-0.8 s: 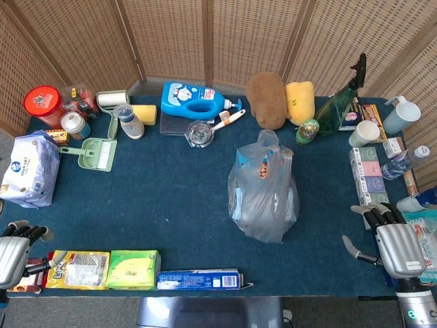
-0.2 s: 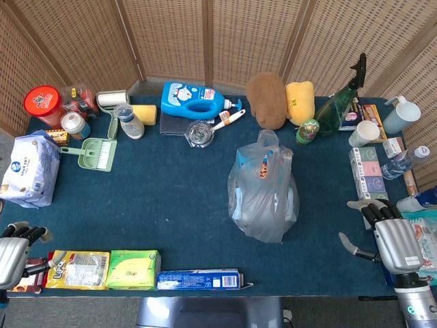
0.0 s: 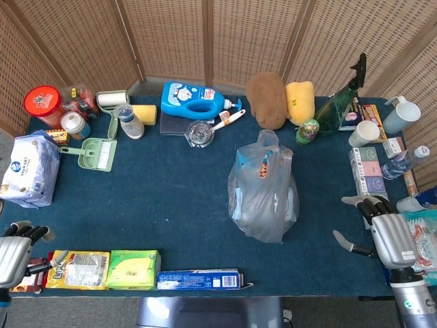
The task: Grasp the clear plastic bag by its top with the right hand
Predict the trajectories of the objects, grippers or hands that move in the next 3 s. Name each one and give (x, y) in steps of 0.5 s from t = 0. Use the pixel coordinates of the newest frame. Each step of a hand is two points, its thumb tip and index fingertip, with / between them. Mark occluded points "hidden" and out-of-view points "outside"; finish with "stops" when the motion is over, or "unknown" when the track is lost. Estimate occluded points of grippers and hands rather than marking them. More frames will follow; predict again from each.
clear plastic bag: (264, 191) (264, 191) (264, 191) (263, 190) (261, 188) (247, 187) (267, 167)
right hand: (334, 232)/(342, 200) (313, 203)/(314, 173) (286, 187)/(279, 159) (258, 189)/(247, 167) (244, 174)/(222, 167) (262, 126)/(259, 142) (303, 98)/(295, 118)

